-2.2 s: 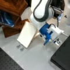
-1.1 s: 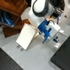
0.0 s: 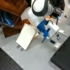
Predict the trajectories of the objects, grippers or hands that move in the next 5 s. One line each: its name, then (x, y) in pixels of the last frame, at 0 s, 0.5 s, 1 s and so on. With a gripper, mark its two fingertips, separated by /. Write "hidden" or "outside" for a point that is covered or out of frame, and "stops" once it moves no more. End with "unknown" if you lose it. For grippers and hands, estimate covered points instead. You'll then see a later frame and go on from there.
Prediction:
gripper: (55, 43)/(60, 40) (56, 46)/(61, 43) (55, 45)/(60, 43) (54, 45)/(59, 43) (55, 47)/(61, 45) (56, 48)/(62, 45) (56, 48)/(61, 46) (59, 48)/(60, 47) (59, 47)/(60, 47) (60, 46)/(60, 45) (60, 45)/(61, 44)

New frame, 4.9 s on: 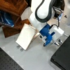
black box lid with white handle: (66, 54) (67, 54) (68, 53) (69, 54) hidden hidden hidden hidden hidden hidden hidden
gripper: (60, 45)/(61, 45) (62, 43)/(63, 42) (66, 41)/(67, 41) outside outside outside outside outside outside outside outside

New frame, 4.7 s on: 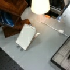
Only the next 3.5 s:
gripper: outside outside outside outside (64, 34)/outside (55, 30)/(66, 31) (47, 27)/(58, 31) (44, 27)/(53, 31)

